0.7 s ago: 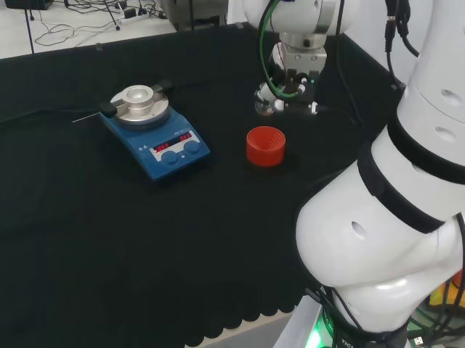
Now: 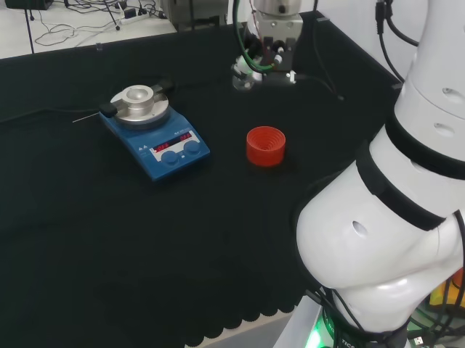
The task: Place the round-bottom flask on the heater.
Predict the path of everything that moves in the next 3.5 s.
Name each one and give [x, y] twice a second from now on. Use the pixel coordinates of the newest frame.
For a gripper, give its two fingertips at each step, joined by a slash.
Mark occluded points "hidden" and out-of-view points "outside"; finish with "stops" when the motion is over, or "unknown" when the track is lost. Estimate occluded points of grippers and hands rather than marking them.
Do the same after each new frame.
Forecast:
round-bottom glass flask: [242, 78] [210, 74] [178, 71] [146, 68] [142, 75] [138, 82] [137, 86] [137, 87]
robot gripper: [235, 70]/[245, 75] [202, 66]/[213, 70] [170, 62]/[180, 65] [138, 58]/[148, 61] [134, 65]/[144, 68] [130, 73]/[140, 75] stops

